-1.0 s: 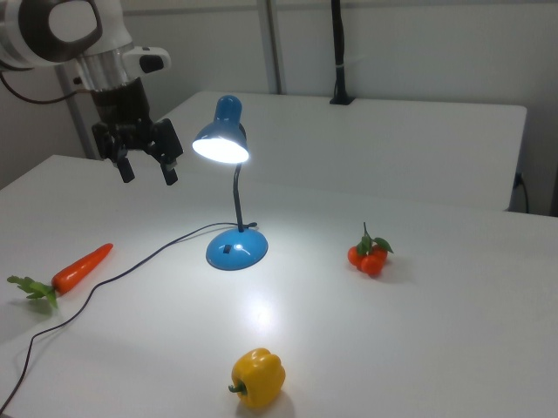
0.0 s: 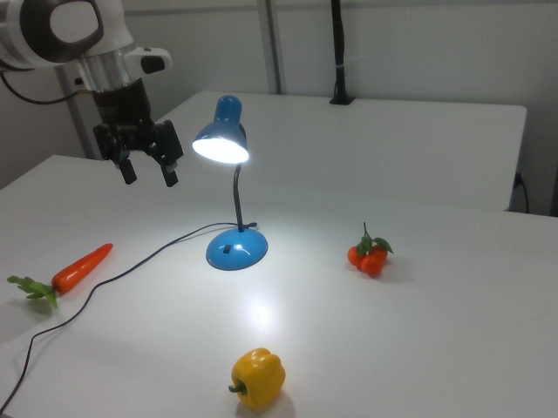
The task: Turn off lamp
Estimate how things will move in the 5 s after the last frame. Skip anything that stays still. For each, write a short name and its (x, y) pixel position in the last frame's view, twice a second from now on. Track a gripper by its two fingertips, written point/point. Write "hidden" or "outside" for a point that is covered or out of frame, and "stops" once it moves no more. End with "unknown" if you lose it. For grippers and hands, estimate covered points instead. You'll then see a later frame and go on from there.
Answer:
robot gripper: (131, 181)/(172, 184) (148, 189)/(158, 189) (167, 196)/(173, 195) (186, 205)/(191, 204) (201, 221)/(206, 220) (217, 238)/(222, 237) (224, 247)/(229, 246) (225, 251)/(229, 250) (226, 253)/(229, 252) (226, 254)/(230, 253) (223, 261)/(227, 260)

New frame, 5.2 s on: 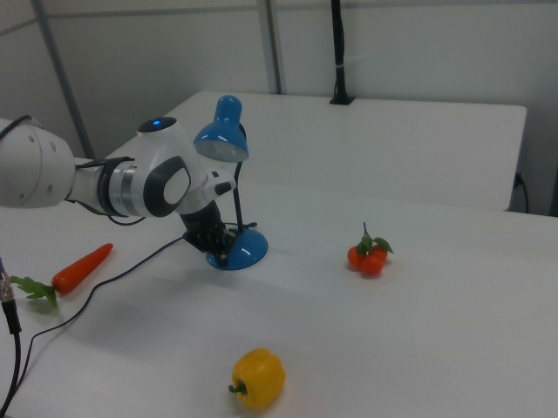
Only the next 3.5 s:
robot gripper: (221, 265)/(225, 264) (197, 242)/(202, 241) (174, 220)/(180, 219) (152, 198)/(159, 198) (143, 194)/(159, 196) (131, 189)/(165, 191) (125, 185)/(168, 188) (126, 184)/(167, 187)

